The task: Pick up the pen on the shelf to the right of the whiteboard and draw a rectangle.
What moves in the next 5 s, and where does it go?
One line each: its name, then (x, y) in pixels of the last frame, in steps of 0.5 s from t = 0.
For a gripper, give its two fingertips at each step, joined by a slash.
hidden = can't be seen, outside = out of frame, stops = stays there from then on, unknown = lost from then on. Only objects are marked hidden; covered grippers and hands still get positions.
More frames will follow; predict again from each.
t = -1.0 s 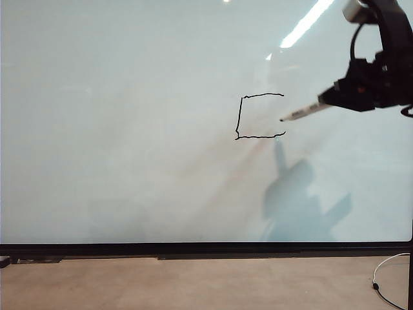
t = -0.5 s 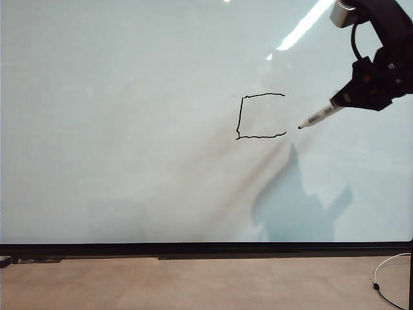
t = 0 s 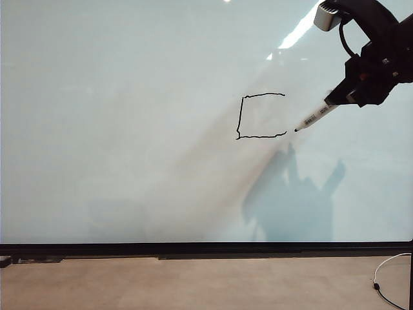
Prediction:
white marker pen with black tip: (321, 112) (314, 116) (308, 120) (305, 122) (305, 117) (307, 105) (310, 91) (312, 79) (322, 68) (343, 58) (380, 56)
robot's right gripper: (326, 102)/(328, 99) (316, 110)/(318, 107) (313, 108)/(315, 105) (309, 113)/(311, 110) (312, 102)/(314, 100) (313, 94)/(315, 92) (315, 79)/(318, 76) (316, 63)/(319, 60) (320, 50)/(323, 47) (352, 42)/(356, 40) (404, 32)/(409, 31)

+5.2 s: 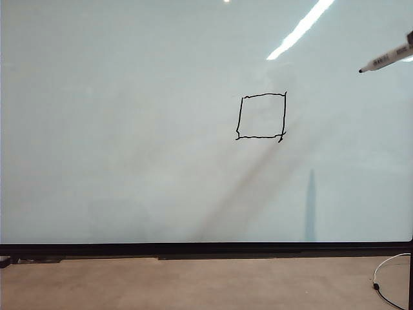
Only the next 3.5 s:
white marker pen with black tip: (396, 55) (406, 70) (409, 84) (411, 99) (412, 104) hidden hidden hidden
robot's right gripper: (412, 39)/outside outside outside outside outside outside outside outside

